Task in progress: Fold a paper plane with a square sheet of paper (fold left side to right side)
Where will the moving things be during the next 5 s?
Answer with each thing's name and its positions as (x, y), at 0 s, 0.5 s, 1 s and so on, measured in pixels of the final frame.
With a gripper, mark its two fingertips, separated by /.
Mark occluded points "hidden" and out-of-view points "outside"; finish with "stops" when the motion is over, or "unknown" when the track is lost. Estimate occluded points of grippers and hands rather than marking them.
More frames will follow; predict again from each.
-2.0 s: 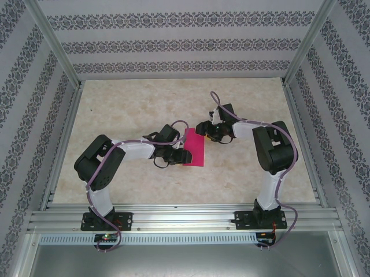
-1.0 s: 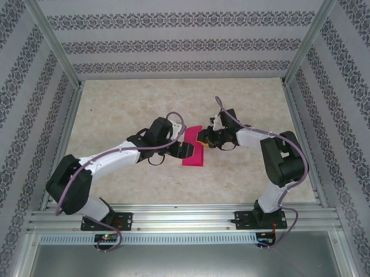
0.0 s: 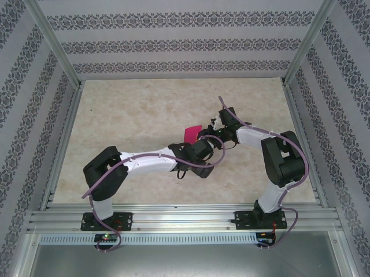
robot's left gripper: (190, 157)/(207, 168) (189, 156)/(202, 166) (191, 157)/(199, 163) (194, 158)/(197, 160) (195, 161)/(196, 161) (193, 157)/(193, 157) (188, 155)/(188, 155) (186, 152)/(187, 153) (185, 150)/(186, 151) stops
robot's right gripper: (196, 141)/(199, 144) (195, 141)/(198, 144) (196, 142)/(199, 145) (196, 143)/(199, 146) (200, 136)/(206, 141) (211, 142)/(213, 144) (200, 158)/(200, 159) (201, 161)/(202, 162) stops

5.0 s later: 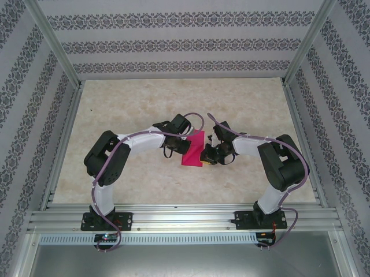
robot's left gripper: (184, 149)/(185, 149) (184, 150)/(185, 151) (184, 150)/(185, 150) (184, 150)/(185, 150) (184, 150)/(185, 150) (184, 150)/(185, 150) (183, 150)/(185, 150) (183, 150)/(185, 150) (182, 149)/(186, 150) (179, 145)/(187, 147) (186, 158)/(193, 159)
robot's right gripper: (200, 161)/(201, 162) (200, 161)/(201, 162) (200, 161)/(201, 162) (199, 161)/(201, 161) (195, 148)/(196, 149) (192, 147)/(194, 148) (193, 148)/(194, 149) stops

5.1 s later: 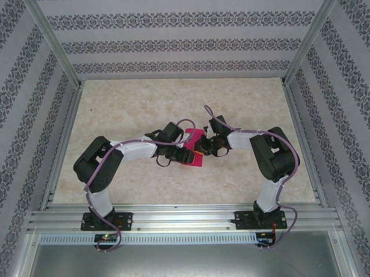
robot's right gripper: (194, 151)/(195, 152) (194, 151)/(195, 152) (194, 151)/(195, 152) (195, 150)/(195, 150) (190, 155)/(190, 155) (195, 154)/(195, 154) (207, 148)/(208, 149) (196, 152)/(196, 152) stops

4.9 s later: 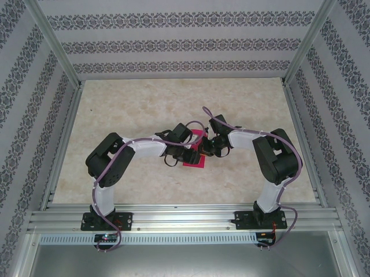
robot's left gripper: (192, 160)/(198, 162) (183, 168)/(188, 170) (185, 159)/(192, 160) (192, 159)/(198, 159) (187, 163)/(193, 163) (181, 167)/(187, 167) (179, 148)/(187, 148) (189, 149)/(193, 148) (190, 146)/(190, 146) (188, 147)/(189, 147) (185, 147)/(189, 146)
robot's right gripper: (198, 153)/(199, 153) (198, 153)/(199, 153) (198, 153)/(199, 153) (198, 153)/(199, 153) (199, 153)/(199, 153) (199, 153)/(199, 153) (205, 134)/(212, 137) (208, 138)/(217, 142) (203, 138)/(212, 143) (196, 144)/(203, 149) (193, 143)/(197, 146)

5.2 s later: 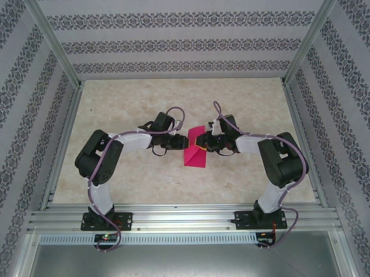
pink folded paper: (195, 147) (195, 142) (199, 100) (196, 96) (195, 96) (189, 110) (183, 128) (181, 139) (183, 144) stops
robot's left gripper: (181, 146)/(188, 146) (167, 132)/(182, 131) (177, 115)/(187, 113) (186, 110)/(189, 108) (187, 109)/(188, 109) (174, 123)/(174, 123) (168, 141)/(169, 141) (182, 152)/(189, 156) (177, 134)/(189, 135) (160, 145)/(173, 141) (161, 143)/(174, 139)
robot's right gripper: (194, 144)/(196, 146) (197, 134)/(197, 135) (202, 101)/(203, 102) (198, 96)/(198, 96) (198, 96)/(198, 97) (221, 109)/(228, 112) (244, 123)/(254, 129) (244, 128)/(256, 135) (222, 130)/(231, 135) (189, 129)/(197, 132) (186, 132)/(194, 134)

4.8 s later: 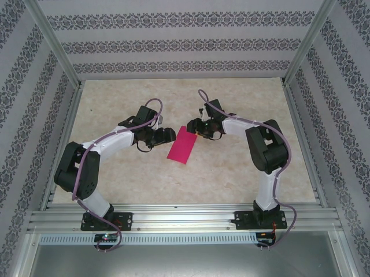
robot's left gripper: (162, 143)/(174, 139) (161, 142)/(172, 138) (165, 146)/(175, 142) (169, 148)/(177, 144) (170, 147)/(176, 143) (172, 144)/(176, 143) (176, 144)/(176, 144) stops
robot's right gripper: (187, 130)/(195, 134) (184, 131)/(191, 133) (184, 132)/(190, 133) (184, 132)/(190, 133) (184, 132)/(190, 133) (184, 132)/(190, 133) (187, 129)/(196, 130) (179, 165)/(189, 158) (173, 166)/(181, 156) (174, 162)/(178, 156) (176, 159)/(176, 159)

